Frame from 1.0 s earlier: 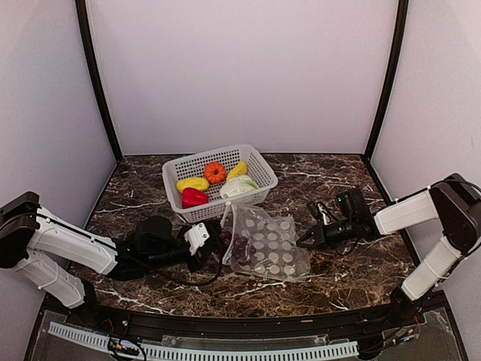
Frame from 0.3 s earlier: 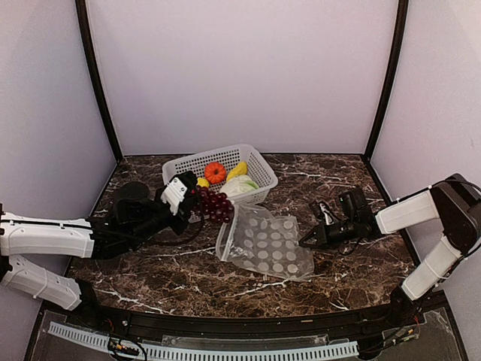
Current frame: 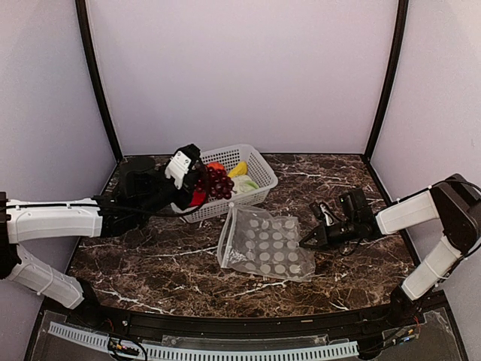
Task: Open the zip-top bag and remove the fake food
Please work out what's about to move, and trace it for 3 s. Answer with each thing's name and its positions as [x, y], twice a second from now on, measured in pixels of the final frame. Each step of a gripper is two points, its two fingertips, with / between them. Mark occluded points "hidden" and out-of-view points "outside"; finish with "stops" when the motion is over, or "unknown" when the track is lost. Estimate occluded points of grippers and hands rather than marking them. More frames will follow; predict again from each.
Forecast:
clear polka-dot zip-top bag: [265, 244] [265, 245] [265, 245] [250, 253] [245, 257] stops
robot's left gripper: [197, 172]/[199, 174] [208, 159]/[210, 160] [199, 169]/[216, 177] [188, 150]/[214, 162] [177, 170]/[203, 177] [159, 181]/[186, 183] [139, 192]/[166, 189]
robot's right gripper: [301, 244]/[301, 244] [301, 245]/[301, 245] [300, 244]/[300, 244] [285, 241]/[285, 241] [276, 244]/[286, 244] [290, 211]/[305, 210] [320, 182]/[334, 184]

